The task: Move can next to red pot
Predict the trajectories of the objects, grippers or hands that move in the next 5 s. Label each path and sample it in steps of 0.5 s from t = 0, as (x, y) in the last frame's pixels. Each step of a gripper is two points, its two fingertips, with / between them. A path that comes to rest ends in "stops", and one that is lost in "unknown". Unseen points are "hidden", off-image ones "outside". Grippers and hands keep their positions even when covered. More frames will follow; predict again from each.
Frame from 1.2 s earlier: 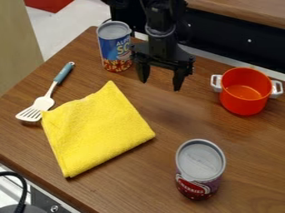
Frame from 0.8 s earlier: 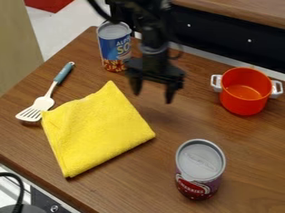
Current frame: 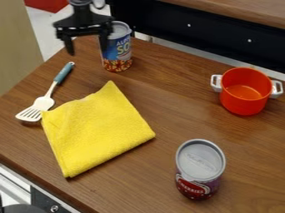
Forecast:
blue alphabet soup can: (115, 46) (115, 46) (115, 46) (115, 46) (115, 46) (129, 49) (145, 56) (162, 63) (180, 71) (186, 75) (186, 75)
black robot gripper: (72, 55)/(104, 51) (53, 48)/(81, 40) (59, 40)/(83, 29) (77, 38)/(96, 26) (88, 42)/(102, 28) (109, 57)/(120, 41) (124, 60)/(135, 44) (141, 64)/(152, 48) (159, 70)/(169, 53) (156, 68)/(167, 52) (121, 54)/(141, 41)

